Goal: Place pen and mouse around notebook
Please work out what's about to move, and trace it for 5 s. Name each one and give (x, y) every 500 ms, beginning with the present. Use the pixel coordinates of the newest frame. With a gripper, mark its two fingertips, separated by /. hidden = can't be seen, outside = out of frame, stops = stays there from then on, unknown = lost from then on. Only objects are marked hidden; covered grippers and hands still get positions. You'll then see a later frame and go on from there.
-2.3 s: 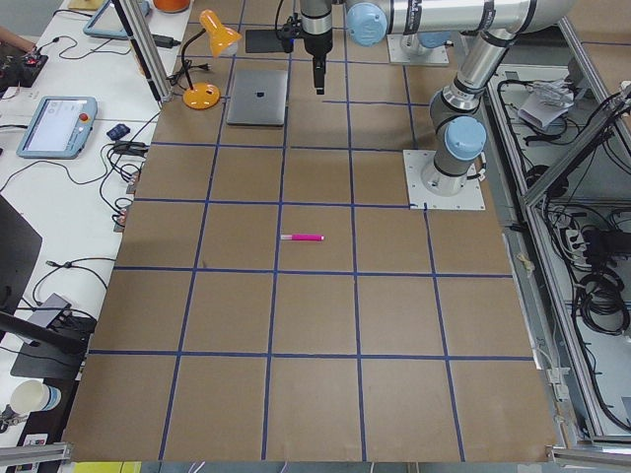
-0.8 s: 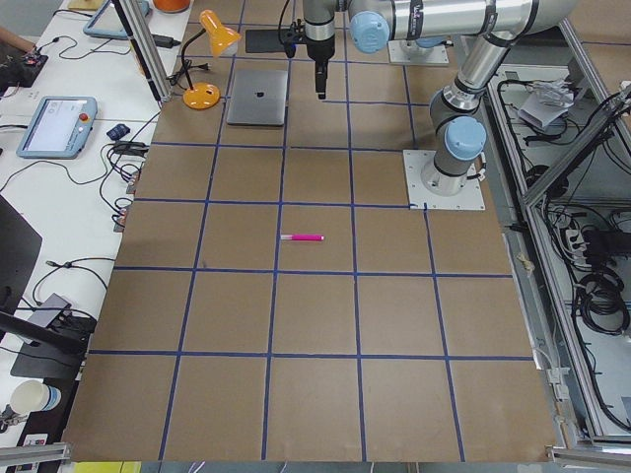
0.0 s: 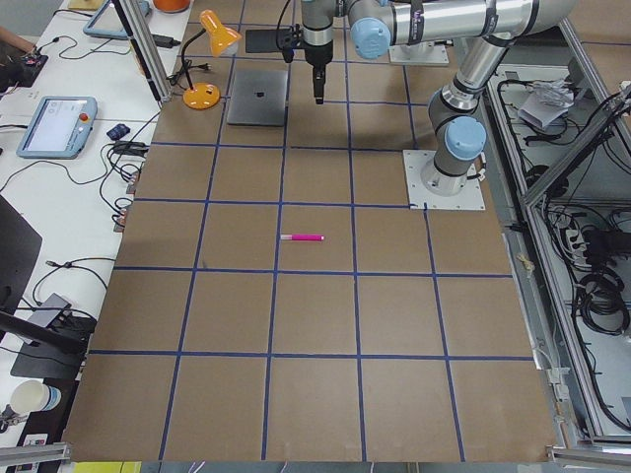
pink pen: (303, 237) (303, 237) (303, 237) (303, 237) (303, 237) (303, 237) (303, 237) (302, 237) (302, 237) (301, 235) (294, 209)
white computer mouse: hidden (315, 11) (315, 11) (315, 11) (315, 11) (315, 11) (315, 11) (301, 6) (286, 4) (268, 21) (268, 30)
right gripper: (319, 103)/(319, 97) (320, 139)/(320, 130) (316, 181)/(315, 171) (304, 213)/(303, 202) (301, 233)/(301, 223) (302, 242)/(302, 231) (303, 246)/(303, 234) (302, 243)/(302, 235) (302, 240)/(302, 235) (301, 238)/(301, 233) (295, 211)/(294, 206)
left gripper: outside outside outside (313, 13)/(313, 6) (314, 14)/(314, 7) (315, 14)/(315, 8) (315, 14)/(315, 8) (301, 11)/(301, 4) (287, 10)/(287, 3) (269, 27)/(268, 19) (269, 35)/(268, 27)

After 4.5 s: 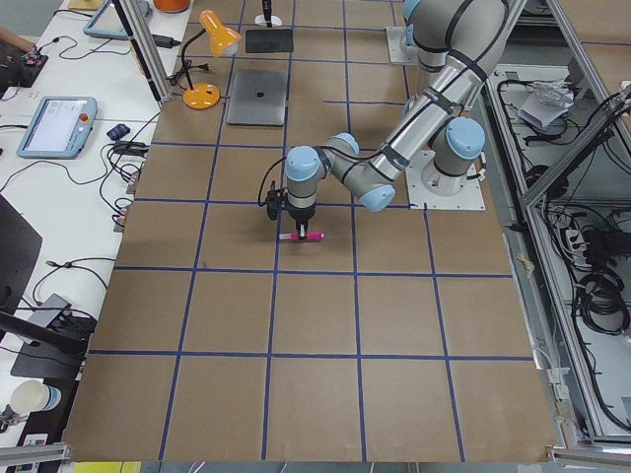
pink pen: (302, 236) (294, 210) (288, 184) (293, 157) (299, 130) (303, 111) (305, 105) (308, 99) stops
white computer mouse: (268, 21) (268, 29) (268, 37) stops
right gripper: (302, 238)/(302, 234) (295, 212)/(294, 207) (290, 186)/(288, 181) (295, 158)/(293, 154) (301, 130)/(297, 128) (305, 111)/(301, 109) (307, 105)/(303, 103) (310, 99)/(306, 98) (312, 96)/(306, 94) stops
left gripper: (269, 27)/(268, 19) (269, 35)/(268, 27) (268, 42)/(267, 34) outside outside outside outside outside outside outside outside

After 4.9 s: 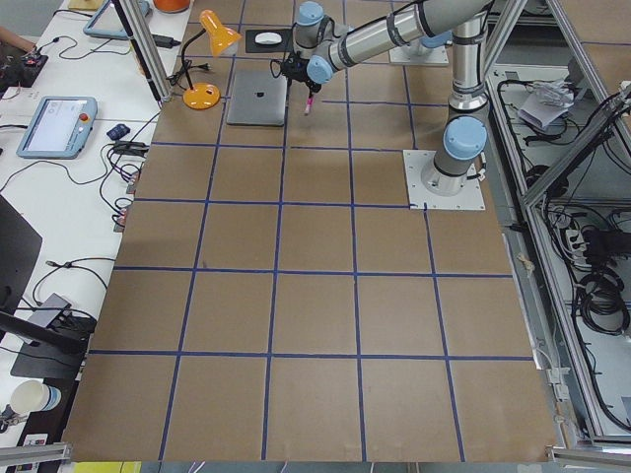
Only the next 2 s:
right gripper: (317, 93)/(305, 90) (304, 103)/(299, 97) (292, 113)/(295, 104) (295, 110)/(297, 101) (299, 107)/(299, 99)

